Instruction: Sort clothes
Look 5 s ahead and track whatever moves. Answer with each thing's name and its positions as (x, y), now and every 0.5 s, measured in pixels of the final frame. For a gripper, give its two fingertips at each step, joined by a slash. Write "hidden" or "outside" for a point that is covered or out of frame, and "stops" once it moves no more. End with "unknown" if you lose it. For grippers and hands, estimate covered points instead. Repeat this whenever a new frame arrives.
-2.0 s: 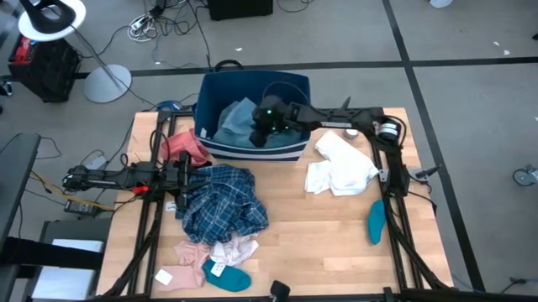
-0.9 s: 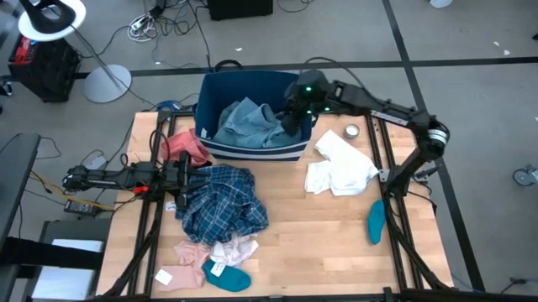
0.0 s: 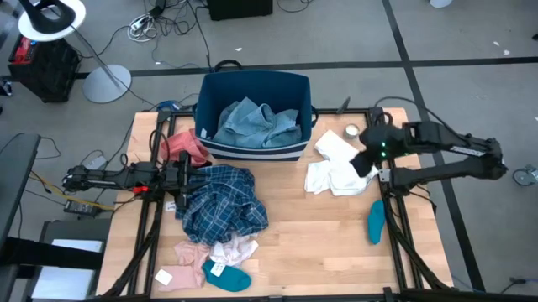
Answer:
teal sock: (376, 221) (376, 221) (376, 221) (376, 221) (376, 221) hidden hidden (356, 220) (324, 188) (282, 131) (261, 114)
robot's right gripper: (350, 162)/(355, 158) (356, 176)/(361, 171) (355, 177)/(361, 173) (356, 185)/(363, 182) (362, 211)/(368, 205) (373, 224)/(374, 215) (369, 225)/(368, 217) (362, 222)/(362, 222) (329, 187)/(329, 186) (285, 124)/(285, 124) (265, 109)/(265, 109)

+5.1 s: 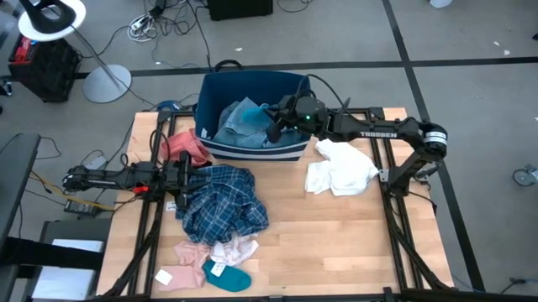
teal sock: (258, 113) (261, 128) stops
robot's left gripper: (210, 176)/(210, 183) (210, 175)/(210, 183) (206, 164)/(206, 171) (214, 168)/(215, 176) (218, 175)/(219, 182) (221, 170)/(223, 177) (216, 161)/(221, 174) (226, 181)/(230, 191) (224, 195)/(229, 204) (229, 200)/(231, 205) (234, 186)/(234, 186)
robot's right gripper: (264, 111)/(265, 109) (267, 112)/(272, 104) (301, 137)/(306, 129) (317, 172)/(322, 164) (325, 175)/(330, 169) stops

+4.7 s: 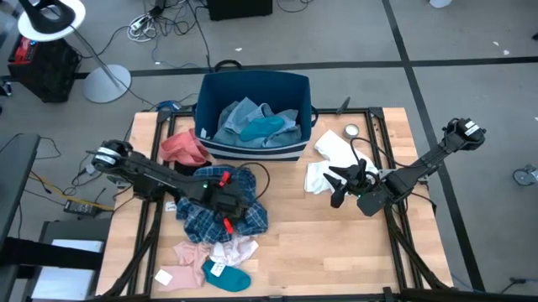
blue plaid shorts: (222, 205) (231, 196) (241, 171) (245, 130) (247, 100) (248, 102) (247, 116) (246, 123) stops
robot's left gripper: (232, 202)/(232, 202) (236, 176)/(236, 176) (234, 144)/(234, 144) (224, 89)/(224, 89) (227, 56)/(227, 57) (238, 73)/(238, 73) (254, 105)/(254, 105) (256, 126)/(256, 126) (253, 127)/(256, 131) (254, 115)/(258, 121) (229, 101)/(233, 107)

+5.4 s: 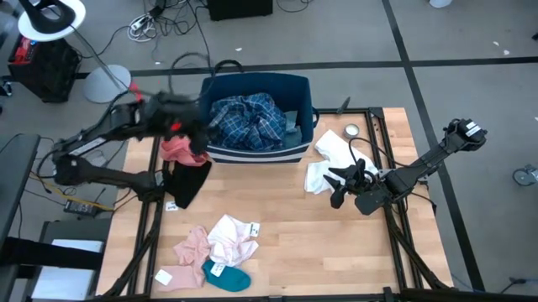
black underwear: (187, 180) (187, 180) (187, 180) (187, 180) (187, 180) (187, 180) (191, 182) (199, 181) (208, 180) (222, 160) (225, 132)
coral pink underwear: (184, 148) (184, 148) (184, 148) (184, 148) (184, 148) (184, 148) (185, 148) (191, 158) (198, 168) (202, 172) (202, 172)
robot's left gripper: (209, 122)/(213, 128) (186, 148)/(191, 152) (188, 169)/(193, 173) (188, 175)/(192, 178) (189, 176)/(193, 179) (192, 178)/(195, 181) (200, 181)/(203, 184) (206, 183)/(206, 183) (213, 172)/(213, 172) (217, 143)/(217, 143) (231, 103)/(231, 103)

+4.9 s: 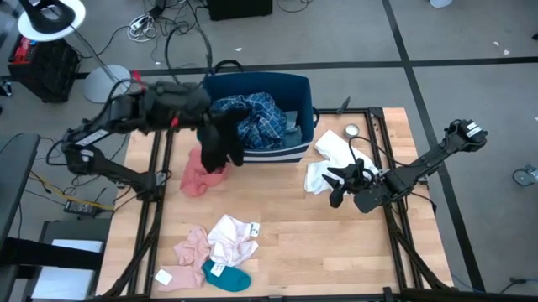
black underwear: (223, 138) (235, 105) (238, 119) (236, 127) (238, 125) stops
robot's left gripper: (227, 112)/(227, 112) (238, 78)/(238, 78) (247, 118)/(247, 118) (250, 130)/(250, 131) (248, 125)/(252, 129) (245, 110)/(249, 114) (211, 113)/(215, 119) (190, 141)/(195, 146) (196, 167)/(200, 172) (197, 183)/(201, 188) (202, 188)/(202, 188)

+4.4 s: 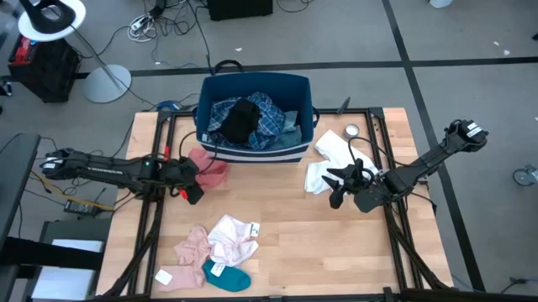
coral pink underwear: (205, 170) (209, 171) (213, 173) (228, 148) (248, 124) (268, 102) (280, 120) (283, 122) (280, 118) (278, 113) (277, 112)
robot's left gripper: (198, 181)/(202, 186) (200, 190)/(200, 190) (207, 169)/(207, 169) (222, 133)/(222, 133) (255, 93)/(255, 93) (266, 101)/(266, 101) (279, 130)/(279, 131) (282, 135)/(283, 136) (279, 126)/(280, 129) (266, 120)/(267, 124) (240, 144)/(242, 149)

